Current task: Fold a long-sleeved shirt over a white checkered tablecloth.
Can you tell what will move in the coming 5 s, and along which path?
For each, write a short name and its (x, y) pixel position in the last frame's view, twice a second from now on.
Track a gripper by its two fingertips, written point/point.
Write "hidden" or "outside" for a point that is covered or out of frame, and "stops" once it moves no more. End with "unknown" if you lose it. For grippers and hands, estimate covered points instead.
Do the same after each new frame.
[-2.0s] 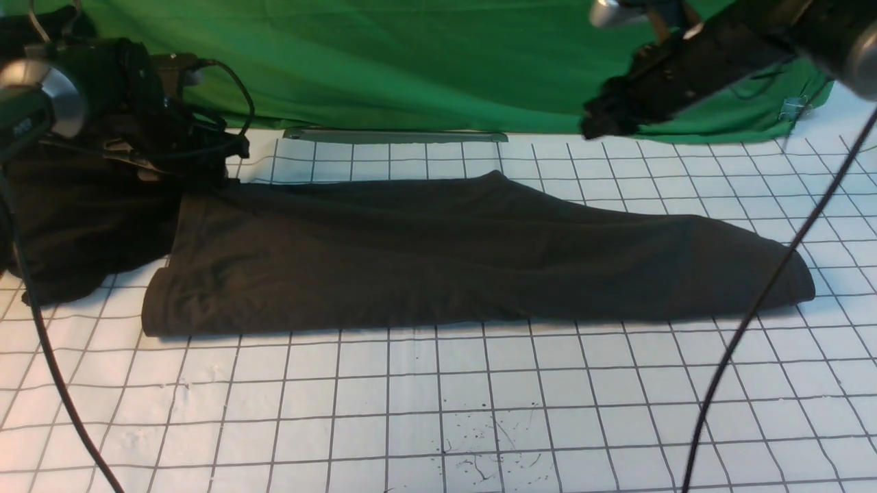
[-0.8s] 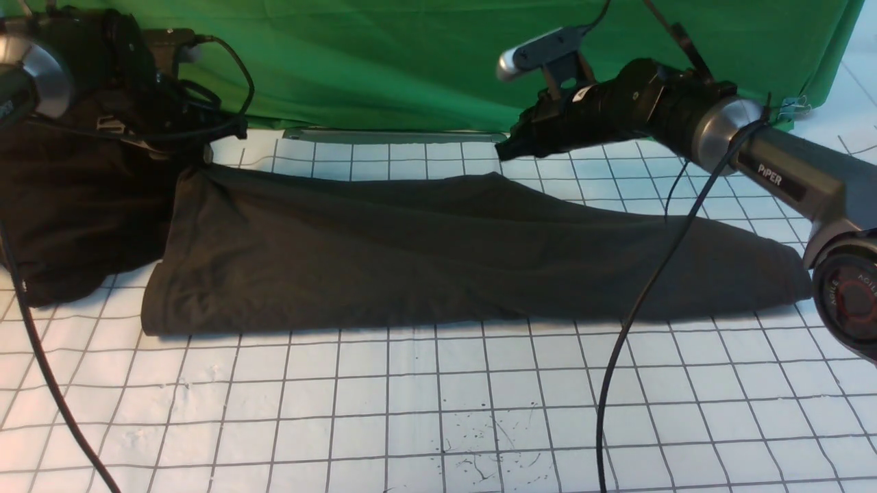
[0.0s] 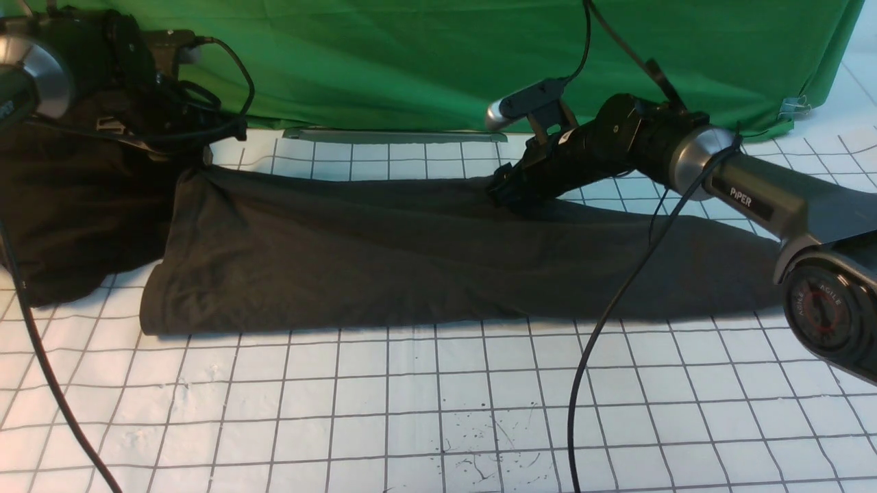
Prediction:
dark grey long-sleeved shirt: (449, 256) (449, 243) (449, 236) (449, 246) (448, 247) (441, 252) (438, 251) (440, 250) (436, 253) (434, 253) (462, 250)
robot's left gripper: (204, 159)/(207, 159) (204, 159)/(207, 159) (199, 150)/(213, 149) (119, 93)/(178, 94) (246, 245)/(247, 245) (215, 322)/(216, 322) (212, 321)/(212, 321) (211, 321)/(212, 321) (176, 296)/(177, 296) (172, 294)/(173, 294) (134, 226)/(135, 226)
robot's right gripper: (490, 194)/(521, 179) (507, 160)/(509, 159) (515, 126)/(530, 119) (568, 115)/(570, 114) (779, 179)/(780, 179) (774, 264)/(825, 263) (765, 278)/(774, 278) (788, 276)/(796, 275) (760, 224)/(822, 227) (733, 290)/(779, 293) (794, 246)/(797, 246)

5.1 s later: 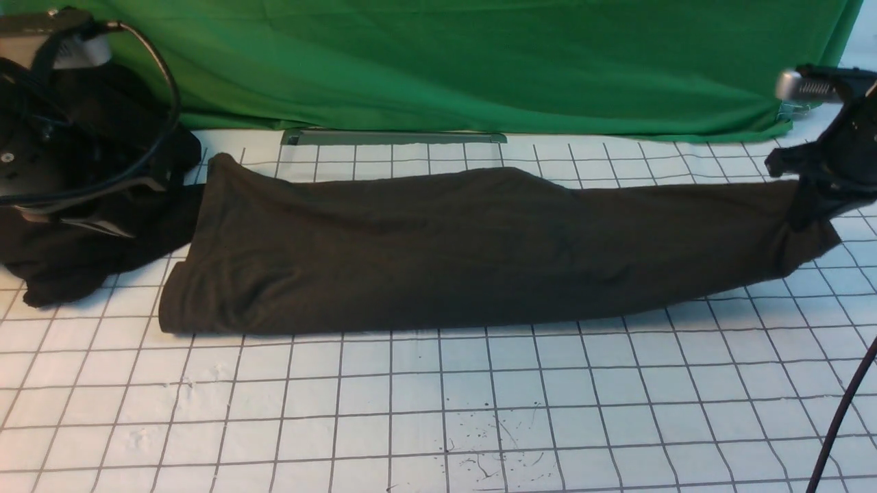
dark grey long-sleeved shirt: (469, 249) (403, 245) (348, 251) (336, 252) (337, 252) (337, 252) (335, 252) (329, 252) stops
robot's left gripper: (129, 221)/(130, 221) (126, 218)/(127, 218) (71, 211)/(71, 211) (71, 208)/(71, 208) (141, 237)/(142, 237) (170, 266)/(196, 258) (202, 275)/(215, 271) (170, 219)/(173, 219) (126, 229)/(158, 229) (236, 224)/(242, 224) (280, 249)/(280, 249)
robot's right gripper: (795, 228)/(798, 229) (535, 130)/(538, 130) (280, 185)/(283, 186) (206, 218)/(243, 228) (440, 94)/(442, 94) (512, 154)/(513, 154) (520, 183)/(521, 183) (520, 183)/(521, 182) (501, 190)/(503, 190) (489, 246)/(490, 245) (438, 307)/(439, 306)

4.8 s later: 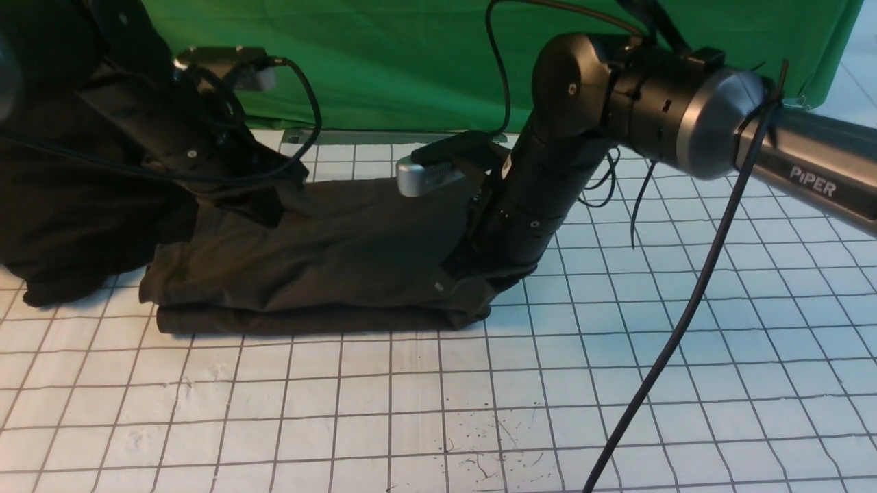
dark grey long-sleeved shirt: (325, 255) (325, 253) (326, 252) (328, 251) (329, 251) (329, 251) (329, 251) (329, 251) (329, 251) (365, 259) (425, 274)
robot's left gripper: (277, 215)/(277, 215) (266, 271)/(267, 271) (260, 269)/(260, 269) (228, 170)/(229, 170) (137, 124)/(138, 125) outside outside (6, 477)/(6, 477) outside outside outside
robot's right gripper: (465, 307)/(466, 306) (455, 315)/(456, 314) (527, 303)/(529, 302) (570, 165)/(571, 165) outside outside outside (660, 234)/(661, 234) (473, 186)/(515, 184) (442, 237)/(476, 240) (530, 269)/(535, 268)

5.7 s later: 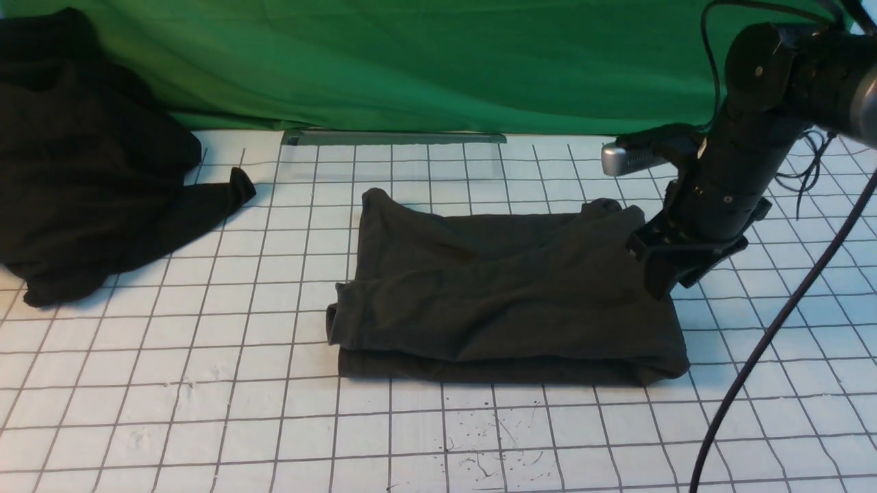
robot's left gripper: outside outside outside outside outside outside (8, 451)/(10, 451) stops
robot's right gripper: (648, 291)/(676, 281) outside outside outside outside outside outside outside outside outside outside

